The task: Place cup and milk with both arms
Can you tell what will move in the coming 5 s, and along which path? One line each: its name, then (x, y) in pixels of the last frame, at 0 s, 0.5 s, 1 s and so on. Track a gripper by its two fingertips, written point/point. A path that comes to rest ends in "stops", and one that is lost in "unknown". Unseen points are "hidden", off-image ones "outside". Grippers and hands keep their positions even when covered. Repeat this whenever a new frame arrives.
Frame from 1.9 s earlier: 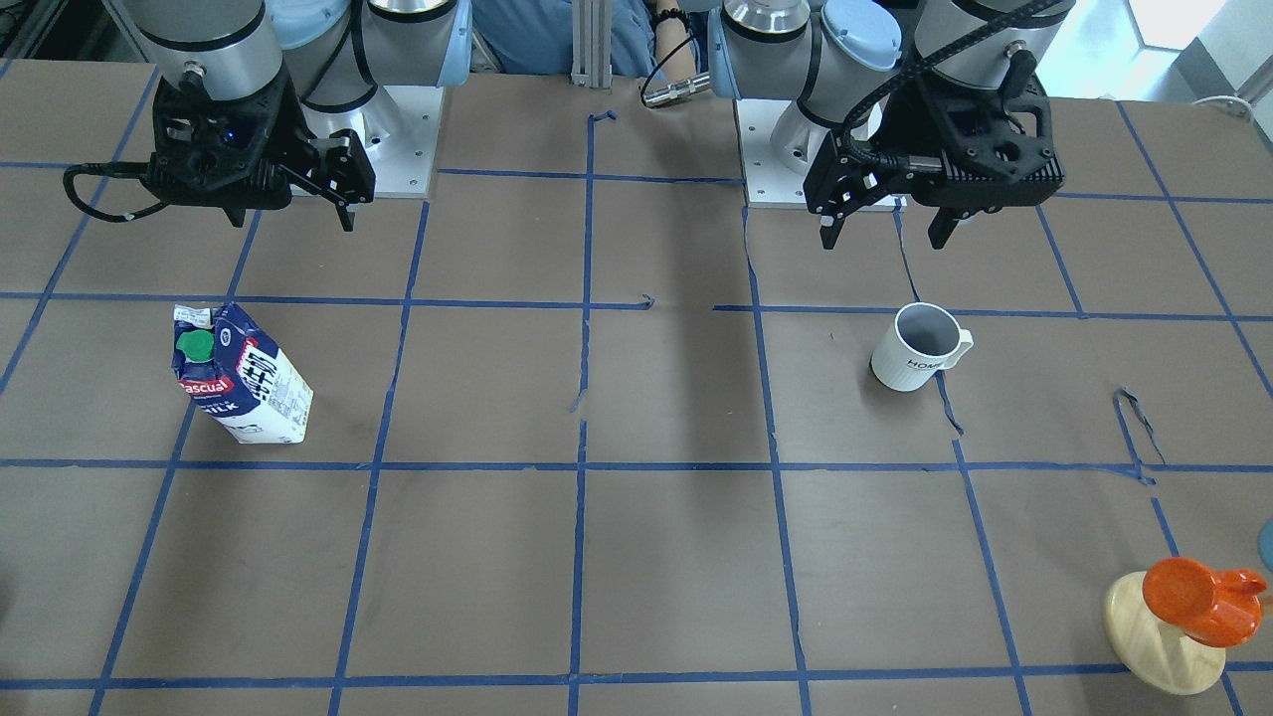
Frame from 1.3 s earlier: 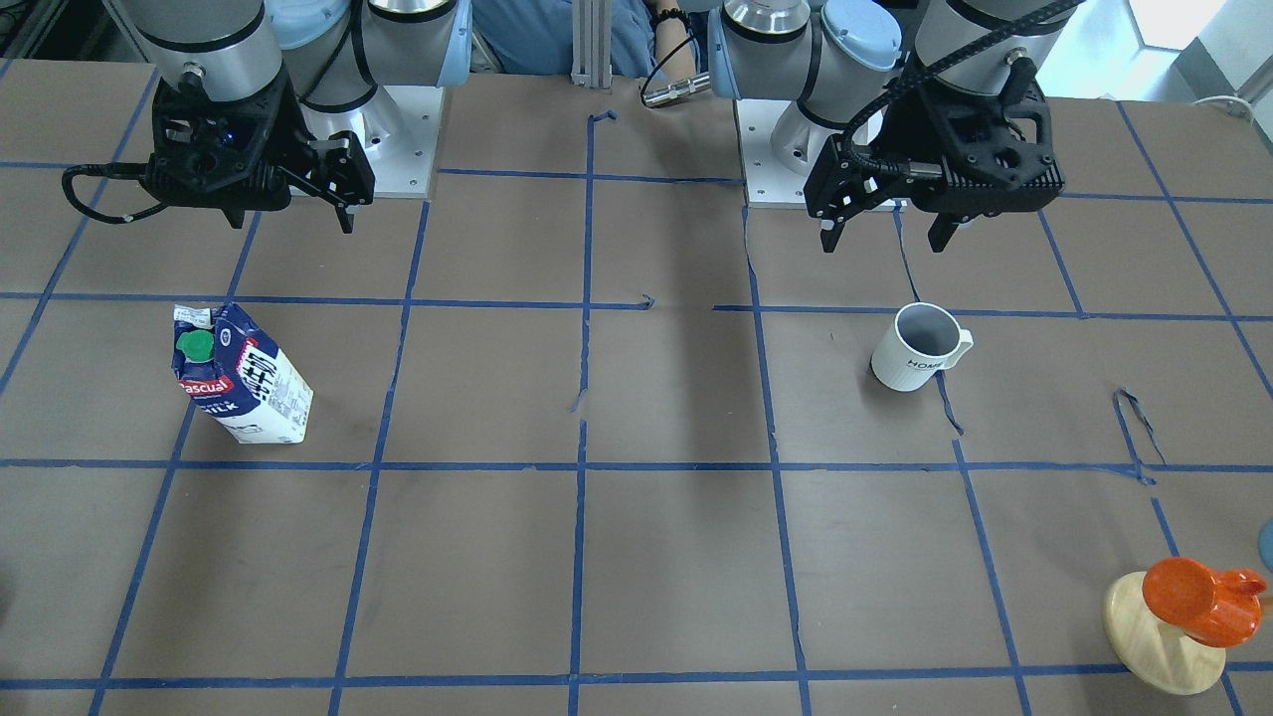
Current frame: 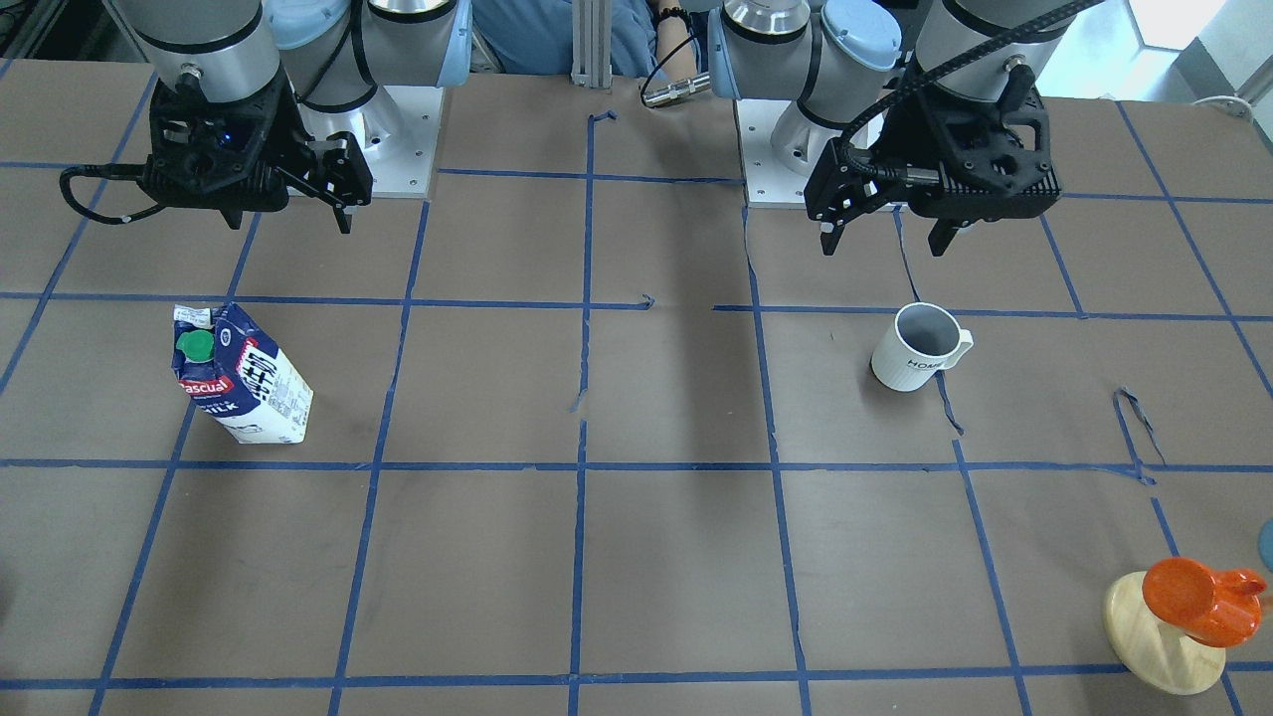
white mug: (919, 348) (919, 348) (919, 348) (919, 348) (919, 348) (919, 348) (919, 348) (923, 348) (890, 349) (820, 351) (751, 353)
robot's left gripper: (928, 247)/(831, 247) (934, 250)/(835, 249) (932, 254)/(833, 252) (931, 260)/(835, 259) (948, 262)/(855, 266) (949, 281)/(870, 289) (929, 324)/(862, 329) (922, 336)/(869, 337) (901, 340)/(898, 340) (871, 361)/(867, 361) (744, 356)/(740, 358)
robot's right gripper: (347, 224)/(247, 219) (347, 225)/(247, 219) (346, 227)/(246, 222) (345, 231)/(245, 225) (344, 232)/(244, 225) (343, 231)/(243, 225) (340, 232)/(239, 225) (340, 231)/(239, 224) (321, 241)/(220, 232) (260, 289)/(158, 273) (280, 307)/(186, 294)

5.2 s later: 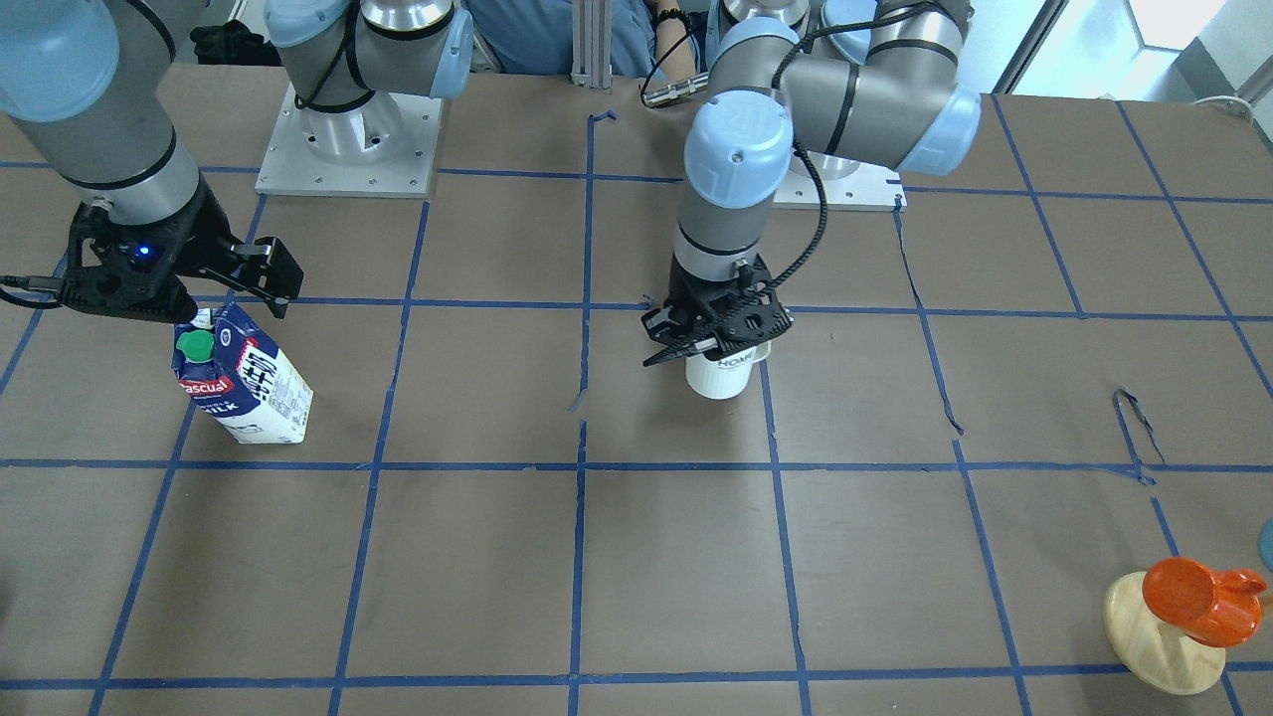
white mug: (724, 354) (670, 350) (617, 346) (585, 344) stops
blue and white milk carton: (243, 376) (243, 376) (243, 376) (243, 376) (243, 376) (243, 376) (243, 376) (243, 377) (245, 378) (285, 380) (367, 377)
robot's left gripper: (692, 345)/(688, 347) (582, 321)/(579, 322) (558, 335)/(551, 339) (576, 347)/(528, 369) (694, 359)/(612, 375) (863, 269)/(772, 269) (918, 242)/(826, 242) (922, 251)/(831, 252) stops
robot's right gripper: (281, 306)/(188, 297) (271, 305)/(178, 297) (238, 329)/(139, 325) (249, 335)/(154, 333) (246, 341)/(154, 342) (243, 348)/(154, 352) (237, 353)/(161, 357) (227, 358)/(176, 360) (228, 360)/(190, 362) (257, 356)/(219, 356) (383, 354)/(346, 352)

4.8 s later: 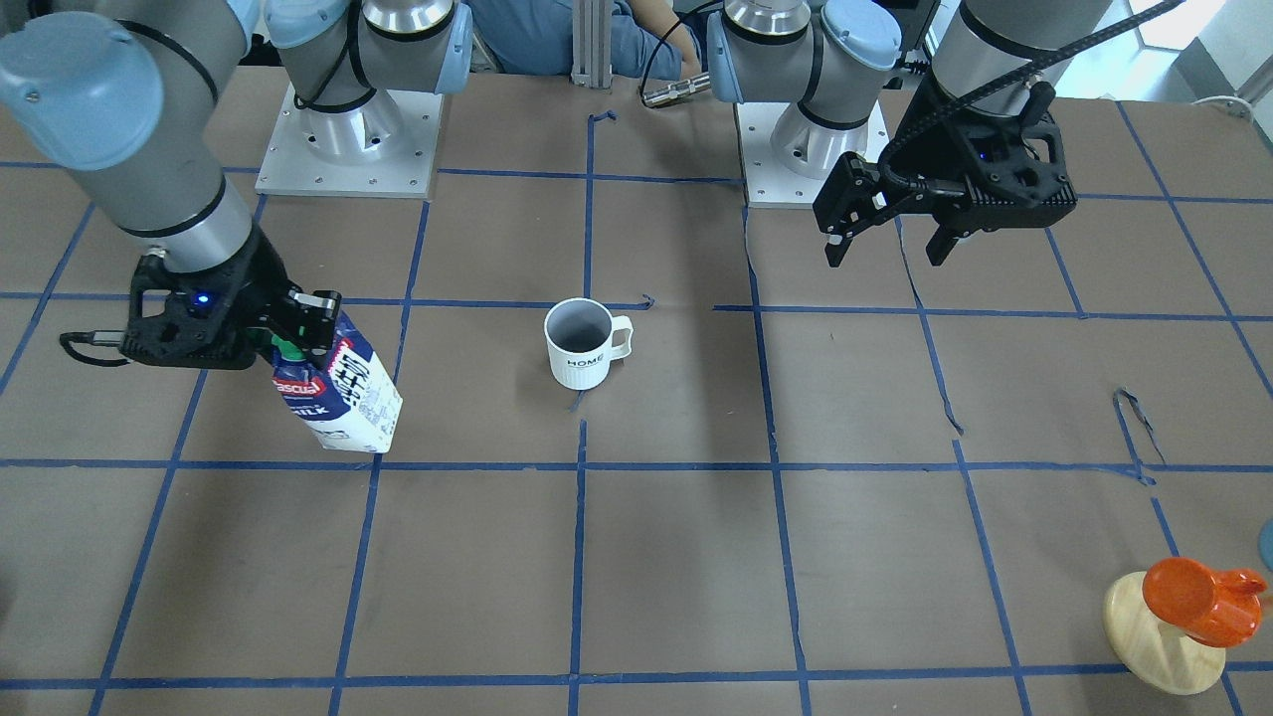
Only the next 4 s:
blue and white milk carton: (336, 384) (400, 369) (463, 353) (502, 344) stops
robot's right gripper: (319, 357)/(282, 355) (432, 345)/(397, 344) (489, 327)/(455, 326) (507, 323)/(473, 323) (516, 321)/(469, 322) (515, 321)/(430, 321) (430, 319)/(335, 309) (367, 274)/(267, 266) (363, 253)/(263, 246)

